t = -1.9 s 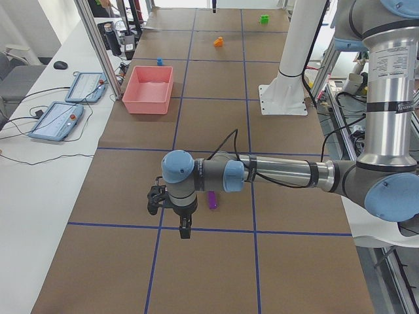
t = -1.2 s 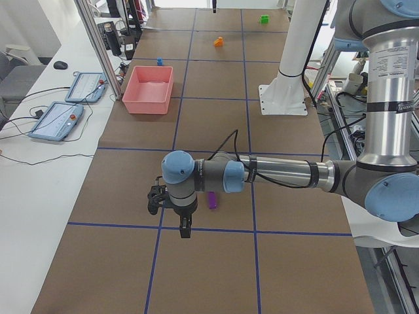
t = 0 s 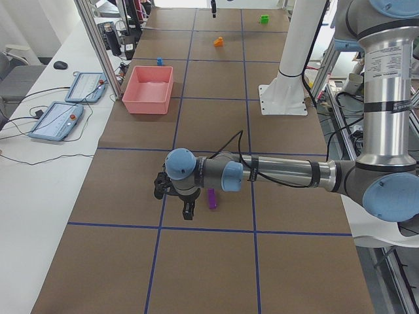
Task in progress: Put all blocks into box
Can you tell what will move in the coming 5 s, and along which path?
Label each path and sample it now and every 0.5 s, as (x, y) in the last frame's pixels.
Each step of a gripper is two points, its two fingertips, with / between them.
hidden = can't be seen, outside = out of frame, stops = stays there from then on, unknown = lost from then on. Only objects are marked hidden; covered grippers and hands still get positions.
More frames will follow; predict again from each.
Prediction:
orange block: (219, 42) (219, 42) (219, 42) (214, 43) (205, 44) (196, 46) (181, 51) (158, 65) (150, 77) (150, 89) (151, 96)
robot's left gripper: (191, 213)/(194, 191) (192, 204)/(196, 183) (191, 202)/(196, 181) (191, 202)/(195, 181) (192, 200)/(195, 180) (201, 190)/(196, 172) (208, 189)/(198, 173) (216, 200)/(203, 185) (218, 201)/(202, 190) (219, 200)/(202, 192) (214, 197)/(197, 190)
robot's right gripper: (216, 19)/(214, 15) (217, 34)/(216, 29) (220, 42)/(218, 37) (221, 45)/(220, 40) (221, 44)/(221, 42) (204, 48)/(204, 46) (174, 54)/(176, 51) (154, 70)/(157, 67) (150, 77)/(152, 74) (146, 75)/(153, 68) (150, 52)/(156, 48)

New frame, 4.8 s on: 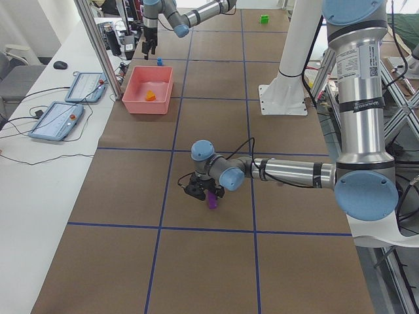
purple block: (211, 197) (211, 197) (212, 196) (212, 194) (211, 193) (211, 192) (211, 192) (190, 159) (169, 124) (154, 98) (155, 99)
robot's left gripper: (216, 199)/(199, 191) (213, 196)/(197, 189) (214, 196)/(198, 190) (215, 191)/(202, 186) (216, 190)/(202, 185) (216, 190)/(202, 185) (213, 190)/(203, 187) (204, 171)/(198, 169) (176, 126)/(171, 123) (156, 90)/(152, 87) (150, 77)/(146, 73)
robot's right gripper: (147, 61)/(153, 56) (153, 49)/(158, 45) (157, 49)/(162, 44) (159, 48)/(164, 44) (159, 48)/(164, 44) (159, 49)/(164, 45) (159, 45)/(164, 41) (163, 39)/(168, 36) (178, 30)/(182, 27) (200, 22)/(203, 18) (221, 18)/(222, 14)

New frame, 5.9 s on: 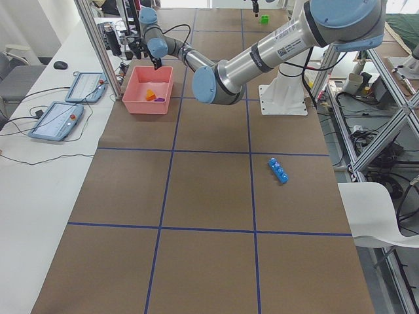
green block: (264, 19) (264, 19) (263, 19) (262, 19) (261, 20) (238, 19) (211, 19) (188, 21) (177, 41) (167, 60) (165, 68)
robot's left gripper: (156, 70)/(147, 58) (162, 69)/(156, 57) (179, 96)/(176, 83) (191, 117)/(190, 103) (213, 142)/(217, 128) (240, 151)/(248, 139) (257, 153)/(266, 143) (263, 164)/(275, 155) (268, 168)/(281, 160) (270, 169)/(282, 161) (272, 169)/(282, 163)
robot's right gripper: (258, 18)/(257, 13) (268, 19)/(266, 15) (267, 20)/(266, 17) (267, 21)/(266, 18) (265, 21)/(264, 20) (243, 19)/(243, 18) (208, 17)/(209, 17) (185, 26)/(187, 25) (173, 47)/(175, 45) (166, 62)/(169, 60) (163, 68)/(165, 66)

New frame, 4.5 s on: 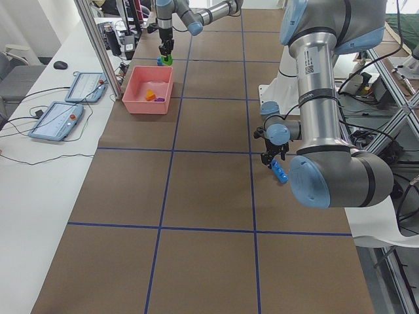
green block: (167, 60) (165, 68) (163, 77) (161, 85) stops
long blue block: (278, 171) (279, 169) (279, 167) (280, 166) (243, 138) (205, 110) (172, 88) (153, 83) (148, 93) (143, 101) hidden
robot's left gripper: (270, 169)/(282, 161) (272, 169)/(282, 163) (274, 169)/(280, 165) (273, 164)/(278, 161) (251, 138)/(255, 134) (202, 107)/(206, 103) (165, 86)/(168, 82) (145, 81)/(147, 77) (139, 83)/(141, 78) (139, 82)/(144, 71) (146, 99)/(152, 86)
robot's right gripper: (166, 63)/(169, 60) (163, 68)/(165, 66) (159, 73)/(162, 71) (155, 70)/(161, 66) (155, 58)/(162, 53) (156, 59)/(162, 52) (157, 63)/(162, 56) (158, 65)/(163, 59) (160, 65)/(161, 62) (149, 57)/(151, 54) (144, 64)/(147, 62)

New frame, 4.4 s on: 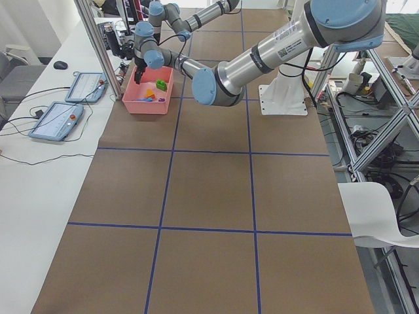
small blue block: hidden hidden (152, 73) (152, 80) (153, 88) stops
robot's left gripper: (139, 84)/(144, 73) (145, 92)/(150, 80) (146, 127)/(155, 113) (152, 170)/(164, 154) (158, 192)/(169, 174) (161, 206)/(170, 186) (166, 210)/(174, 189) (170, 215)/(177, 193) (176, 219)/(182, 197) (188, 222)/(194, 200) (191, 227)/(196, 205)
robot's right gripper: (152, 58)/(154, 56) (144, 61)/(147, 58) (149, 76)/(152, 74) (148, 75)/(154, 71) (155, 44)/(162, 38) (180, 18)/(183, 13) (197, 4)/outside (202, 4)/outside (204, 6)/(205, 0) stops

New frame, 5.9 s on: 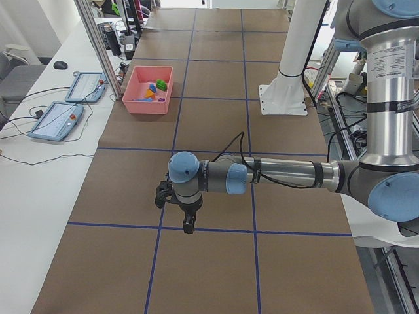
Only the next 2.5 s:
robot's left gripper: (193, 229)/(197, 206) (196, 226)/(198, 203) (195, 226)/(197, 202) (195, 221)/(198, 198) (199, 217)/(202, 194) (205, 221)/(207, 198)

